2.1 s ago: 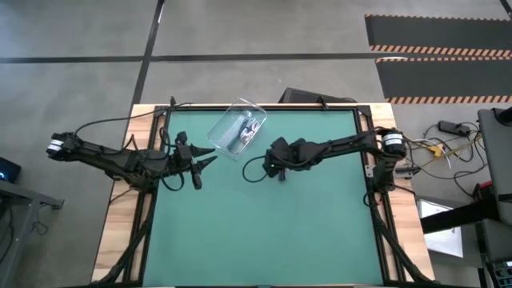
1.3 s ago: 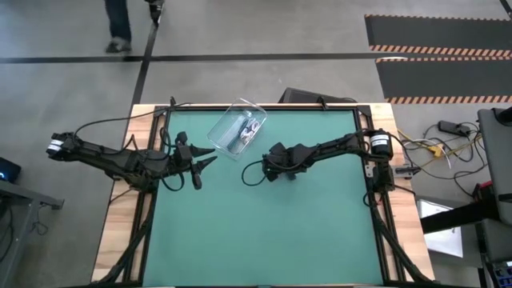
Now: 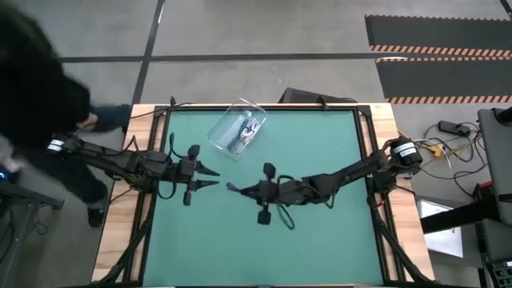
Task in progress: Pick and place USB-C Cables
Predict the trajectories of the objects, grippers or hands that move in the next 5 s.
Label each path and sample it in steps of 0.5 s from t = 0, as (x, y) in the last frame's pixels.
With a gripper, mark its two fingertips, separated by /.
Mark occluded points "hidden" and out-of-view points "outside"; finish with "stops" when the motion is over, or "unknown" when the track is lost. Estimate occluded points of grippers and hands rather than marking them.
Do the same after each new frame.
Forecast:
dark purple bundled cable: (241, 191) (239, 193) (239, 191) (239, 191) (239, 191) (239, 191) (239, 190) (239, 189) (240, 182) (240, 171) (236, 154)
robot's left gripper: (219, 176)/(219, 181) (219, 176)/(218, 182) (229, 182)/(228, 189) (245, 188)/(244, 194) (245, 188)/(244, 194) (245, 190)/(245, 191) (245, 190)/(245, 190) (245, 187)/(245, 188) (247, 182)/(247, 182) (248, 166)/(248, 166) (248, 144)/(248, 144)
robot's right gripper: (242, 189)/(243, 188) (238, 192)/(238, 191) (238, 188)/(238, 187) (238, 189)/(238, 187) (238, 189)/(238, 188) (238, 187)/(238, 186) (239, 188)/(240, 183) (248, 192)/(250, 180) (268, 199)/(268, 187) (281, 193)/(281, 181) (293, 188)/(292, 175)

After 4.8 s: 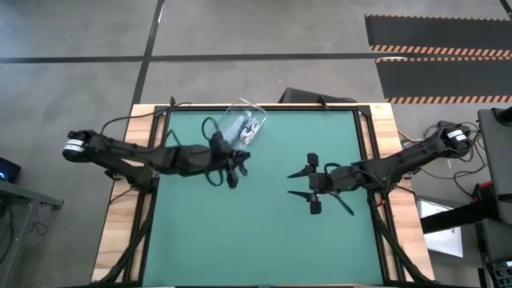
dark purple bundled cable: (238, 163) (231, 139) (236, 125) (234, 123) (235, 125) (236, 126) (235, 127) stops
robot's left gripper: (250, 155)/(250, 155) (247, 127)/(247, 127) (247, 110)/(247, 110) (242, 108)/(242, 108) (244, 112)/(244, 112) (244, 112)/(244, 113) (242, 115)/(242, 116) (241, 116)/(242, 116) (241, 116)/(242, 116) stops
robot's right gripper: (288, 191)/(287, 178) (298, 186)/(298, 173) (303, 184)/(303, 171) stops

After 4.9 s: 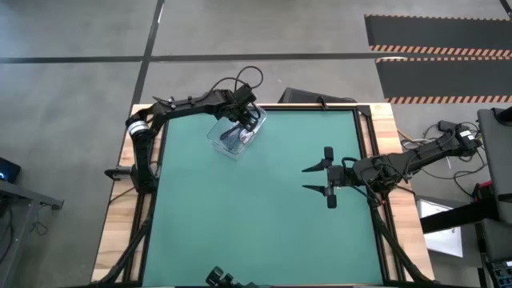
dark purple bundled cable: (233, 130) (233, 129) (237, 131) (242, 134) (247, 137) stops
clear plastic container: (237, 129) (237, 129) (240, 131) (245, 135) (249, 138) stops
white coiled cable: (250, 130) (250, 130) (252, 133) (256, 139) (261, 144) stops
robot's left gripper: (238, 114)/(245, 118) (240, 117)/(248, 123) (255, 135)/(261, 144) (272, 174)/(274, 186) (251, 189)/(251, 200) (220, 181)/(220, 182) (203, 173)/(203, 173) (199, 171)/(199, 171) (200, 173)/(200, 173) stops
robot's right gripper: (303, 184)/(303, 171) (303, 184)/(303, 172) (303, 185)/(303, 172) (304, 187)/(303, 174) (304, 189)/(303, 176) (306, 183)/(306, 170) (316, 168)/(317, 156) (326, 165)/(328, 153) (330, 166)/(332, 154) (327, 169)/(328, 157) (326, 164)/(328, 153)

